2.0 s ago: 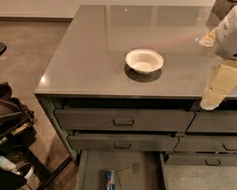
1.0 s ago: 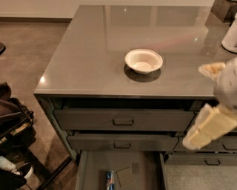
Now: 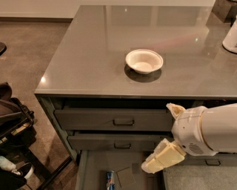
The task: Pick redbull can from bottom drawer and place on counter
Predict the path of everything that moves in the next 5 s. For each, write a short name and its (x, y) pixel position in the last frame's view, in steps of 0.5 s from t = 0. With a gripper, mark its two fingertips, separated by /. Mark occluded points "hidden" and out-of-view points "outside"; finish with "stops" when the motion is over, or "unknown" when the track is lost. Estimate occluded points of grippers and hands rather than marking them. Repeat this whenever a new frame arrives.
robot gripper: (144, 168)/(168, 106) (134, 177)/(163, 119) (116, 187)/(147, 138) (111, 186)/(142, 142) (107, 185)/(138, 145) (104, 183)/(135, 147) (100, 181)/(131, 149) (99, 182)/(130, 152) (100, 181)/(131, 152) (105, 175)/(135, 151) (106, 173)/(135, 151)

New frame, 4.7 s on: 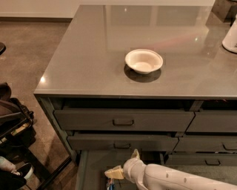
robot gripper: (106, 173)/(136, 150) (105, 173)/(135, 151) (103, 174)/(131, 152) (100, 175)/(127, 154) (98, 177)/(124, 157) (97, 178)/(122, 161) (95, 179)/(120, 162) (94, 181)/(119, 164) (95, 183)/(119, 169) (98, 184)/(120, 172) (99, 185)/(119, 175)

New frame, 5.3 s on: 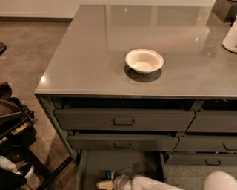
blue and silver Red Bull can: (110, 181) (109, 181) (108, 182) (107, 182) (105, 182) (105, 182) (106, 182) (112, 183) (116, 181) (120, 180) (123, 179)
robot gripper: (98, 185)/(118, 177) (98, 184)/(115, 178) (99, 182)/(113, 178) (99, 181)/(110, 178) (99, 181)/(108, 178) (100, 181)/(107, 178) (101, 180)/(108, 177) (107, 181)/(114, 177) (111, 179)/(117, 174) (115, 177)/(120, 171) (117, 175)/(124, 168)

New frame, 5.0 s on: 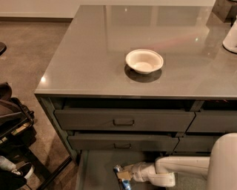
blue and silver Red Bull can: (123, 179) (129, 179) (134, 178) (135, 175) (137, 170) (138, 163) (139, 156) (141, 155) (151, 139) (163, 121) (169, 106)
robot gripper: (117, 175)/(124, 168) (123, 177)/(130, 170) (127, 176)/(135, 167) (129, 172)/(136, 164) (129, 167)/(138, 158) (130, 161)/(139, 150) (130, 155)/(140, 142) (131, 153)/(141, 141) (141, 140)/(152, 127) (152, 124)/(164, 110) (158, 110)/(171, 96)

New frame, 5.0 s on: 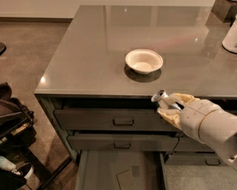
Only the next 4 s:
blue and silver Red Bull can: (169, 106) (173, 101) (183, 88) (193, 71) (181, 61) (168, 57) (167, 62) stops
robot gripper: (158, 110)/(171, 96) (162, 106)/(175, 91) (171, 95)/(183, 78) (181, 80)/(193, 60) (169, 69)/(181, 50) (158, 63)/(168, 47) (158, 66)/(167, 52) (158, 66)/(169, 51) (157, 66)/(171, 49)

